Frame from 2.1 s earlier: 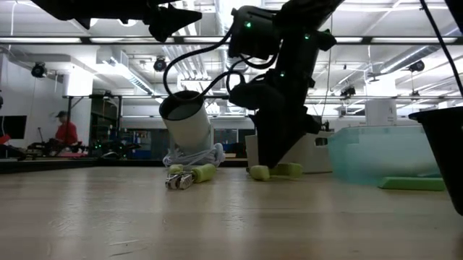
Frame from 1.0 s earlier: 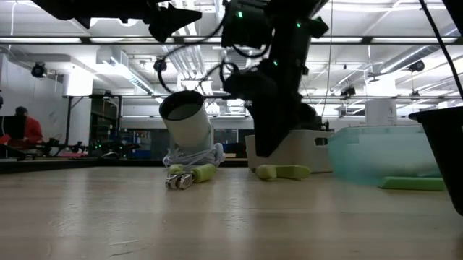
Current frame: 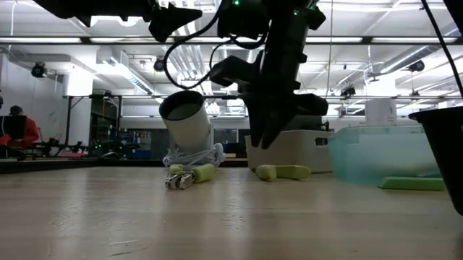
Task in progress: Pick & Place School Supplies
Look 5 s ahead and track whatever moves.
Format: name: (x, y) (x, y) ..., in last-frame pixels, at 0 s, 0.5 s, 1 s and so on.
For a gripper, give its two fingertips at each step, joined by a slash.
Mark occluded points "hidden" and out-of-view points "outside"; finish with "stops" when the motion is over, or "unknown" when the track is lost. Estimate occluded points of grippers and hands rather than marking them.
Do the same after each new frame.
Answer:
light green handled utensil: (281, 172) (279, 172) (278, 173) (275, 169) (273, 146) (278, 101) (281, 105) (286, 119) hidden hidden hidden
robot's left gripper: (200, 15)/outside (200, 16)/outside (199, 18)/outside (199, 18)/outside (199, 18)/outside (199, 18)/outside (199, 18)/outside (200, 17)/outside (199, 19)/outside stops
robot's right gripper: (255, 145)/(262, 147) (260, 164)/(267, 165) (266, 183)/(273, 184) (265, 180)/(268, 180) (257, 148)/(259, 148) (270, 100)/(271, 101) (275, 102)/(276, 103) (283, 115)/(285, 116) (294, 148)/(295, 148) (304, 159)/(306, 160) (283, 142)/(291, 146)

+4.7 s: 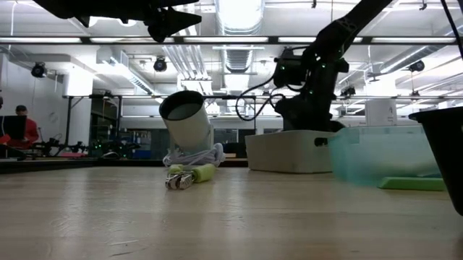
robot's left gripper: (199, 20)/(197, 0) (199, 20)/(197, 0) (197, 14)/outside (196, 8)/outside outside outside (167, 3)/outside (174, 14)/outside (175, 15)/outside stops
robot's right gripper: (300, 156)/(304, 158) (276, 135)/(284, 139) (263, 114)/(271, 120) (253, 103)/(261, 109) (241, 90)/(251, 97) (232, 83)/(239, 88) (231, 82)/(236, 87) (223, 74)/(229, 80) (224, 75)/(229, 80) (224, 75)/(229, 80) (220, 107)/(227, 113)

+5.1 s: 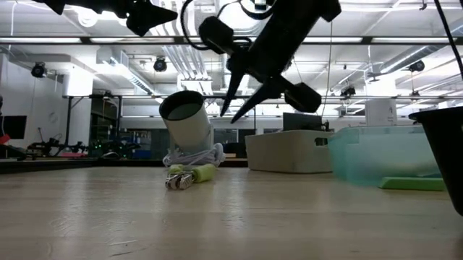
green handled metal can opener: (190, 176) (190, 176) (190, 176) (190, 176) (190, 175) (191, 172) (197, 161) (217, 132) (242, 70) (260, 54) (269, 80)
robot's left gripper: (175, 18)/outside (176, 23)/(166, 3) stops
robot's right gripper: (222, 116)/(229, 121) (201, 137)/(213, 143) (195, 141)/(215, 149) (193, 154)/(213, 163) (193, 170)/(213, 178) (200, 176)/(212, 180) (204, 171)/(210, 173) (220, 139)/(225, 141) (241, 74)/(244, 76) (256, 52)/(258, 54) (266, 85)/(269, 86)

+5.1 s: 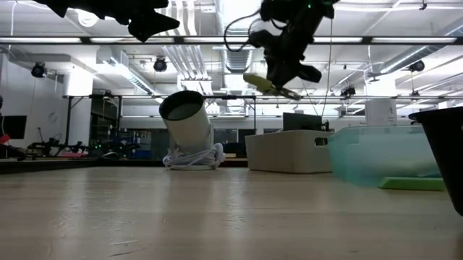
robot's right gripper: (266, 90)/(269, 92) (279, 127)/(282, 128) (285, 145)/(292, 148) (275, 130)/(284, 134) (275, 81)/(283, 86) (295, 52)/(303, 62) (335, 45)/(337, 60) (370, 34)/(370, 53) (381, 29)/(372, 47) (424, 33)/(408, 53) outside/(449, 102)

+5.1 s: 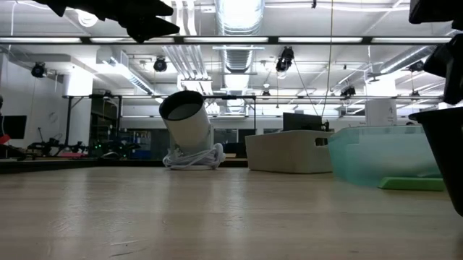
beige plastic bin: (292, 152) (292, 152) (292, 152) (291, 152) (287, 152) (282, 152) stops
translucent teal container: (394, 155) (394, 155) (394, 155) (394, 155) (389, 156) (383, 156) (380, 157) stops
robot's right gripper: outside/(454, 104) outside outside outside (433, 144)/(432, 145) (403, 146)/(404, 146) (389, 146)/(391, 146) (370, 102)/(372, 103) (364, 14)/(363, 20) (388, 37)/(381, 67) (399, 92)/(389, 114)

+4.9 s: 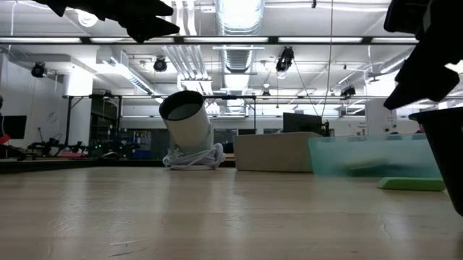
flat green block: (412, 183) (412, 183) (410, 182) (406, 178) (405, 178) (407, 178) (392, 121) (378, 64) hidden hidden hidden
robot's right gripper: (399, 84)/(388, 108) (406, 120)/(395, 137) (419, 183)/(401, 184) (416, 190)/(403, 190) (413, 191)/(405, 190) (409, 190)/(408, 190) (385, 140)/(384, 141) (376, 44)/(374, 47) outside outside outside

